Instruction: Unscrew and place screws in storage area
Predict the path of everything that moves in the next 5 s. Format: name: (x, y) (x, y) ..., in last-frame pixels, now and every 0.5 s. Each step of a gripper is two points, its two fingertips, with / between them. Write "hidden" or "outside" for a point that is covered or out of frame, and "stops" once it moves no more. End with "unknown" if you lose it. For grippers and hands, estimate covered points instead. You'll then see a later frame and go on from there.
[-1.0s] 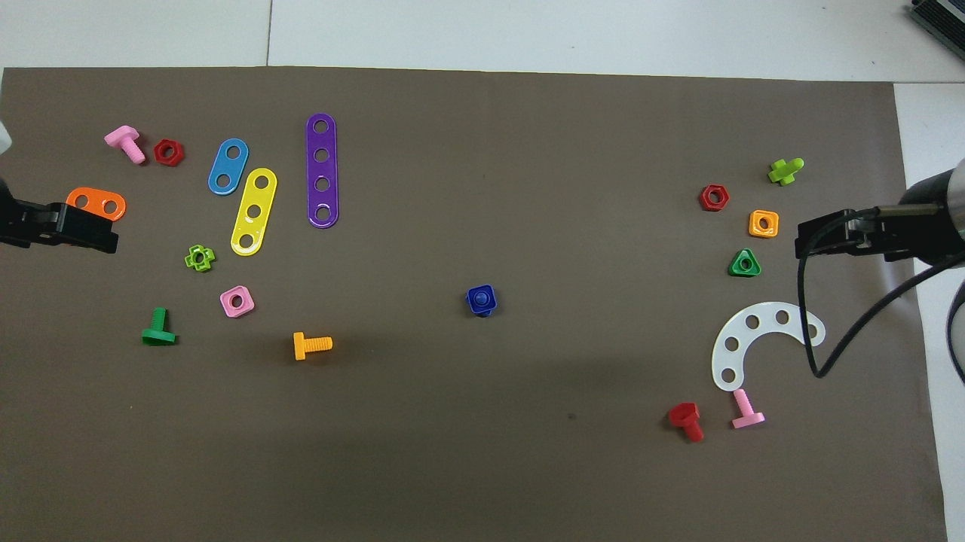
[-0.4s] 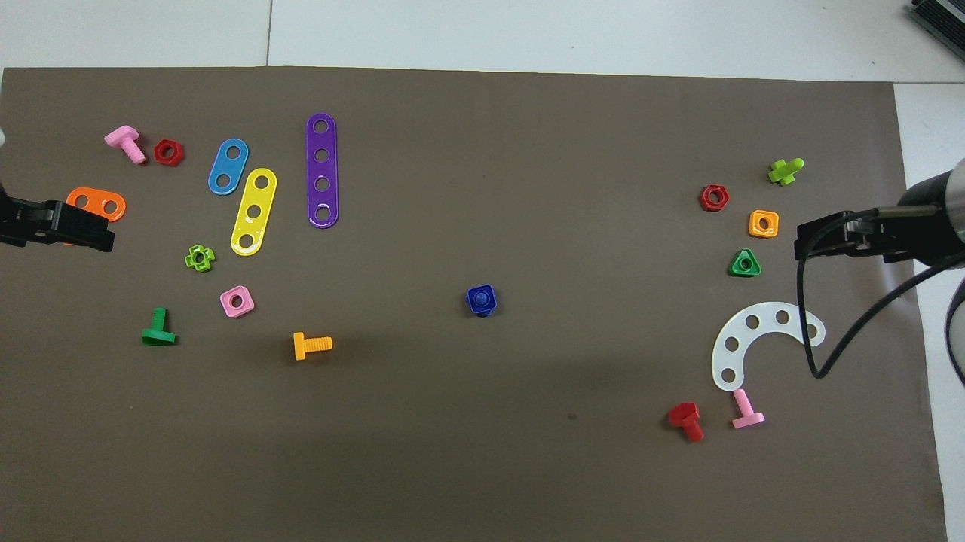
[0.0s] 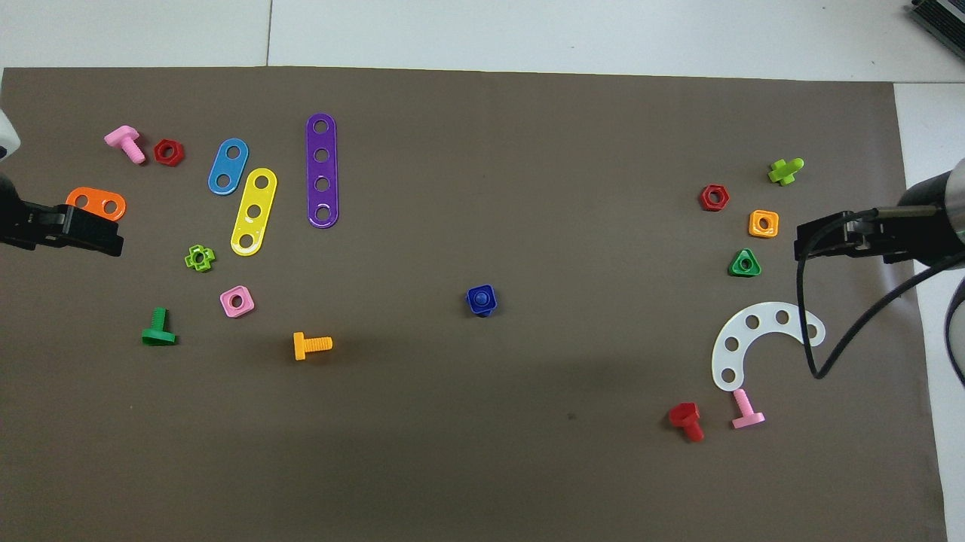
blue square nut: (481, 298) (481, 298) (481, 298) (481, 298) (481, 298) hidden hidden (455, 257) (342, 238) (301, 259) (303, 265)
robot's left gripper: (125, 247)/(43, 240) (262, 244)/(189, 249) (432, 232)/(375, 252) (504, 258)/(457, 277) (502, 277)/(459, 292) (496, 290)/(466, 299) (492, 281)/(467, 289) (442, 230)/(416, 240) (345, 226)/(319, 225) (312, 259)/(287, 253) (316, 257)/(267, 246)
robot's right gripper: (884, 254)/(800, 251) (884, 254)/(800, 251) (884, 254)/(800, 251) (887, 254)/(803, 251) (887, 254)/(803, 251) (887, 254)/(803, 251) (887, 254)/(803, 251) (886, 254)/(802, 251) (793, 249)/(715, 246) (636, 265)/(570, 258) (541, 280)/(484, 274)

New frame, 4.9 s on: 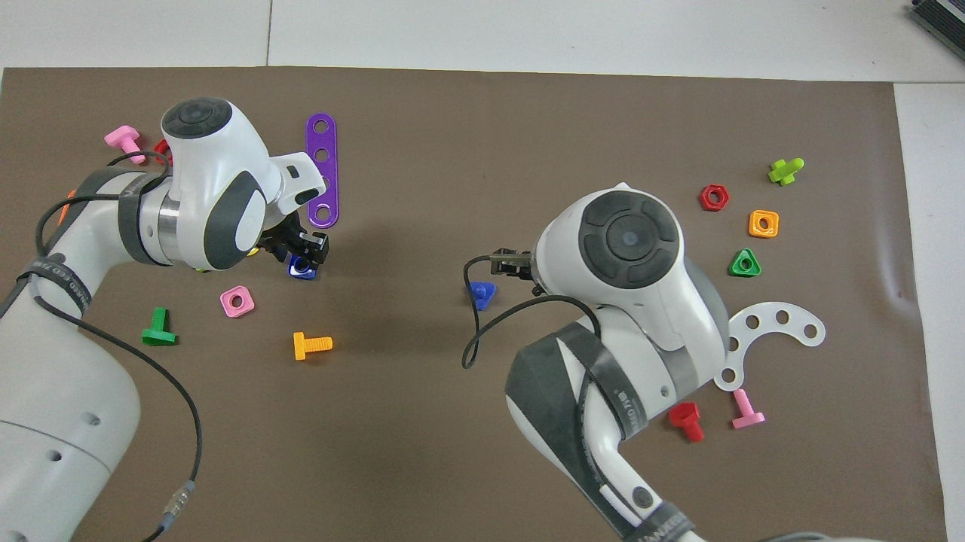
blue triangular-head screw: (480, 297) hidden hidden hidden hidden (642, 273) (677, 274) (690, 274) stops
robot's left gripper: (317, 260)/(276, 250) (260, 248)/(203, 240) (147, 258)/(75, 252) (85, 237)/(1, 233) (55, 214)/outside (51, 207)/outside (29, 206)/outside outside (19, 205)/outside (53, 206)/outside (51, 206)/outside
robot's right gripper: (552, 278)/(495, 272) (519, 285)/(467, 281) (504, 290)/(465, 287) (496, 289)/(474, 287) (504, 278)/(493, 277) (623, 266)/(612, 264) (701, 265)/(690, 263) (706, 263)/(694, 261) (737, 242)/(687, 234) (825, 231)/(753, 219) (892, 234)/(805, 225)

